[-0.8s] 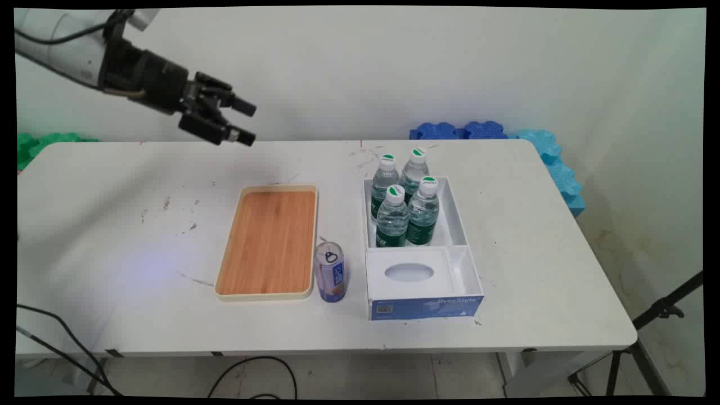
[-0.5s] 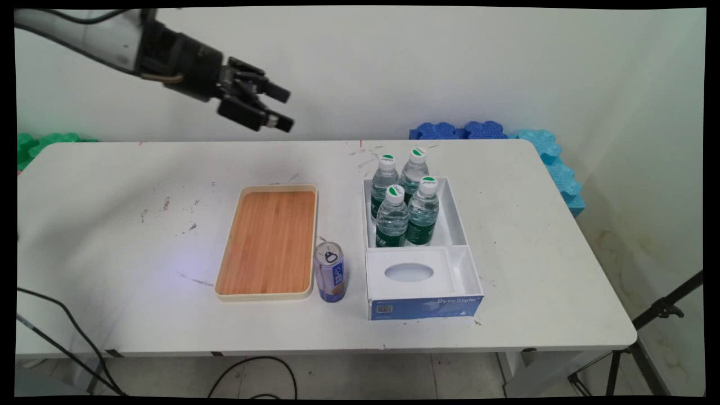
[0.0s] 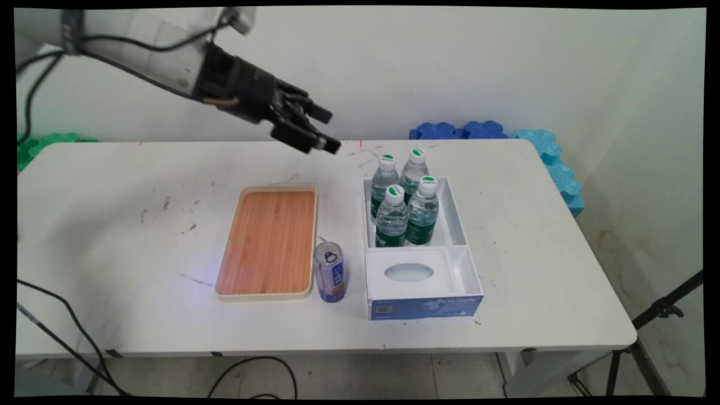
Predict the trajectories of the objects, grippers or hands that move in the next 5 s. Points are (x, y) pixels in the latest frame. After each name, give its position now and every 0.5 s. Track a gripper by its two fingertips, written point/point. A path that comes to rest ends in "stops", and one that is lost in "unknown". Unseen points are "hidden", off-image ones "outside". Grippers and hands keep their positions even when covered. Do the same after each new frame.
clear water bottle with green label: (391, 222) (391, 222) (391, 222) (391, 222) (391, 222) (395, 220) (390, 205) (365, 179) (322, 162) (270, 190) (272, 209)
black robot gripper: (338, 147)/(330, 117) (358, 195)/(348, 163) (365, 227)/(357, 194) (378, 235)/(369, 204) (392, 237)/(383, 207) (400, 233)/(392, 208) (394, 212)/(388, 192) (367, 185)/(363, 166) (322, 170)/(321, 151) (267, 199)/(270, 178) (267, 218)/(271, 191)

